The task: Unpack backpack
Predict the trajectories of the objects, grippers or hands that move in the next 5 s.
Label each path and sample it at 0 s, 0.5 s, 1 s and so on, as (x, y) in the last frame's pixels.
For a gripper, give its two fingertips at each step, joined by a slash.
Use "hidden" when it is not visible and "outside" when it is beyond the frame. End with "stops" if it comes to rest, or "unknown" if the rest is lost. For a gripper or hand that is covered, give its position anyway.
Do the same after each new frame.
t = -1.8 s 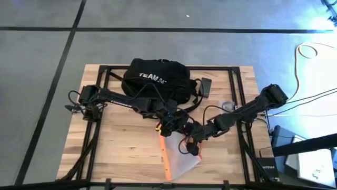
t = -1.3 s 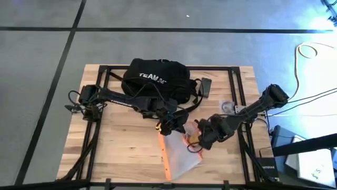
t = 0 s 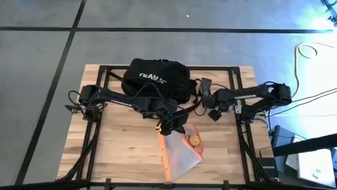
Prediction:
small clear square box: (227, 107) hidden hidden hidden (200, 126) (193, 129) (186, 132) (183, 138) (183, 145) (183, 152) (183, 155)
left gripper: (185, 132)/(184, 134) (184, 132)/(183, 134) (184, 132)/(183, 134) (183, 132)/(182, 133) (183, 132)/(182, 133) (182, 133)/(181, 134) (182, 134)/(181, 135) (182, 136)/(179, 139) (181, 139)/(176, 146) (180, 142)/(172, 152) (176, 151)/(168, 162)
right gripper: (214, 100)/(220, 111) (221, 100)/(230, 111) (226, 102)/(230, 113) (214, 112)/(215, 123) (202, 120)/(202, 131) (195, 125)/(195, 134) (188, 130)/(187, 138) (190, 134)/(189, 143) (198, 139)/(196, 150) (207, 144)/(203, 157) (209, 150)/(204, 158)

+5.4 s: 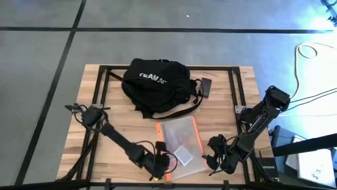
translucent zip pouch with orange trim: (182, 148) (182, 148) (178, 142) stops
small clear square box: (183, 155) (193, 160) (177, 157) (176, 156) stops
left gripper: (170, 161)/(163, 172) (171, 166)/(168, 170) (153, 132)/(157, 148) (161, 141)/(164, 157) (169, 150)/(170, 166) (175, 156)/(174, 172) (177, 158)/(174, 173) (179, 159)/(176, 174) (179, 160)/(176, 174) (181, 164)/(176, 179) (181, 164)/(177, 178)
right gripper: (206, 156)/(202, 157) (204, 152)/(197, 164) (190, 163)/(186, 177) (189, 166)/(186, 178) (187, 168)/(186, 179) (187, 170)/(187, 179) (187, 169)/(187, 178) (186, 167)/(185, 175) stops

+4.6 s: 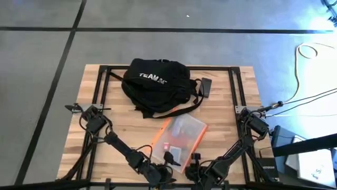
left gripper: (181, 165)/(176, 180) (181, 163)/(177, 178) (182, 161)/(177, 175) (182, 160)/(178, 174) (184, 158)/(180, 173) (182, 159)/(179, 173) (180, 160)/(176, 174) (176, 161)/(173, 176) stops
right gripper: (185, 168)/(184, 174) (185, 170)/(184, 175) (185, 172)/(183, 176) (184, 173)/(183, 176) (183, 172)/(182, 175) (183, 170)/(182, 174) (183, 169)/(183, 173) (184, 167)/(183, 171) (181, 168)/(181, 171) (178, 168)/(178, 170) (176, 167)/(177, 169)

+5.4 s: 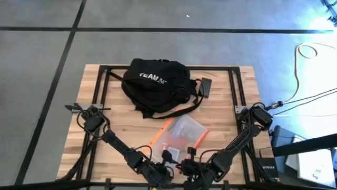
left gripper: (179, 163)/(174, 178) (181, 159)/(177, 174) (179, 164)/(177, 172) (177, 168)/(176, 169) stops
right gripper: (175, 165)/(176, 167) (175, 165)/(176, 167) (176, 166)/(177, 168) (177, 167)/(177, 169) (186, 170)/(186, 177) (189, 166)/(188, 175) (184, 164)/(183, 169) (181, 164)/(181, 169) stops

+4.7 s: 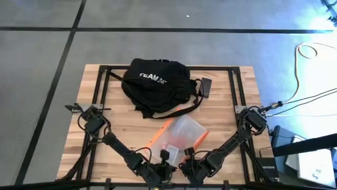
small clear square box: (171, 153) (171, 153) (170, 157) (169, 160) (168, 161) (165, 159) (164, 151) (164, 145) (163, 144) (162, 144) (160, 144)
left gripper: (177, 168)/(176, 169) (177, 167)/(176, 169) (176, 173)/(175, 175) (175, 175)/(174, 177) (175, 175)/(174, 177) (171, 169)/(169, 171) (164, 158)/(163, 161) (160, 153)/(160, 156) stops
right gripper: (179, 165)/(179, 167) (180, 166)/(180, 168) (182, 164)/(182, 167) (191, 161)/(191, 163) (201, 154)/(202, 157) (205, 150)/(206, 152) (210, 148)/(210, 150) (216, 146)/(215, 148) (220, 143)/(220, 146) (214, 143)/(214, 149) (209, 143)/(207, 152)

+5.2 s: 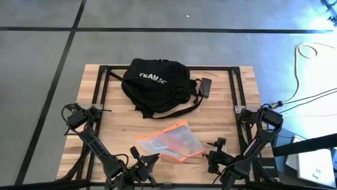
translucent zip pouch with orange trim: (173, 142) (172, 142) (171, 142) (183, 155) (189, 159) (192, 155) (194, 152) (193, 151) (191, 150) (189, 148) (188, 146)
left gripper: (160, 153)/(159, 156) (160, 153)/(159, 156) (160, 154)/(160, 157) (161, 148)/(161, 151) (162, 151)/(163, 153) (164, 152)/(164, 155) (169, 153)/(170, 159) (177, 152)/(177, 165) (180, 145)/(181, 160) (181, 140)/(182, 151) (180, 140)/(179, 147)
right gripper: (206, 143)/(204, 154) (199, 144)/(200, 153) (201, 146)/(202, 150) (209, 157)/(209, 159) (216, 155)/(216, 159) (219, 154)/(220, 160) (220, 152)/(220, 158) (219, 151)/(219, 156) (216, 151)/(216, 155) (213, 150)/(212, 154) (211, 149)/(211, 152)

